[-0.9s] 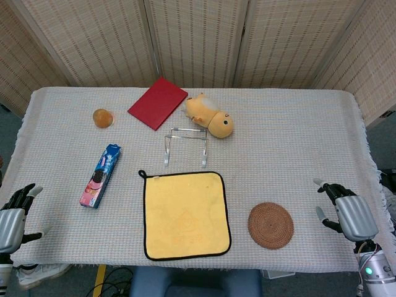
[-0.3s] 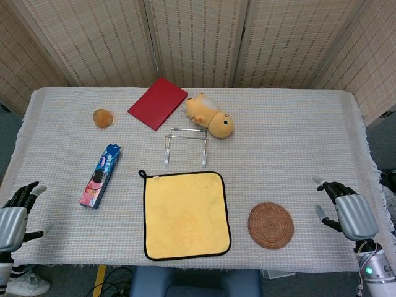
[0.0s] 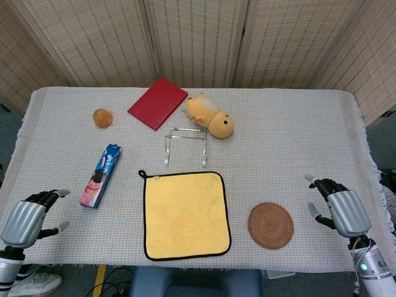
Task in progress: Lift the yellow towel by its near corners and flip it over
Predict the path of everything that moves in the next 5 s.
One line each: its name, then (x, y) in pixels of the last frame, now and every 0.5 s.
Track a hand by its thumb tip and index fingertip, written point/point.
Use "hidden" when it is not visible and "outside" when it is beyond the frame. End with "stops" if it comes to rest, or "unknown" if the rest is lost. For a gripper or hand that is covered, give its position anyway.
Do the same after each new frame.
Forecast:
left robot hand: (67, 223)/(69, 192) (110, 238)/(121, 215) (136, 257)/(153, 239) (146, 260)/(163, 244) (149, 260)/(166, 244) (154, 257)/(169, 241) (156, 252)/(167, 241) (156, 252)/(164, 243) stops
right robot hand: (310, 204)/(306, 177) (290, 212)/(281, 186) (286, 218)/(275, 192) (286, 218)/(276, 193) (289, 218)/(280, 192) (291, 218)/(282, 192) (290, 218)/(281, 193) (277, 223)/(265, 199) (243, 240)/(226, 220) (232, 251)/(214, 237) (230, 253)/(213, 239)

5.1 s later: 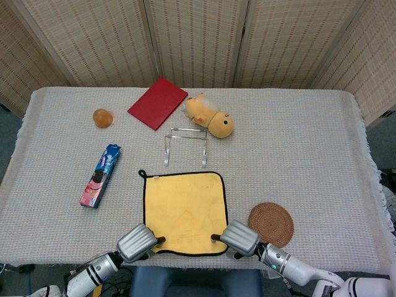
yellow towel with dark backing: (186, 213) (185, 212) (185, 208) (181, 192) (174, 170) (176, 153) (176, 140) (174, 134) (176, 134) (178, 135) (180, 137)
left robot hand: (155, 252)/(162, 243) (154, 251)/(162, 242) (152, 243)/(160, 230) (146, 203)/(150, 189) (147, 166)/(149, 150) (149, 136)/(149, 121) (147, 116)/(146, 101) (144, 108)/(142, 93) (146, 110)/(145, 95) (153, 108)/(152, 94) (148, 111)/(148, 91)
right robot hand: (230, 253)/(213, 239) (222, 249)/(210, 238) (213, 241)/(203, 231) (205, 211)/(197, 200) (200, 173)/(195, 162) (203, 147)/(200, 135) (204, 131)/(202, 118) (201, 119)/(199, 108) (202, 116)/(199, 105) (203, 115)/(200, 103) (205, 116)/(200, 100)

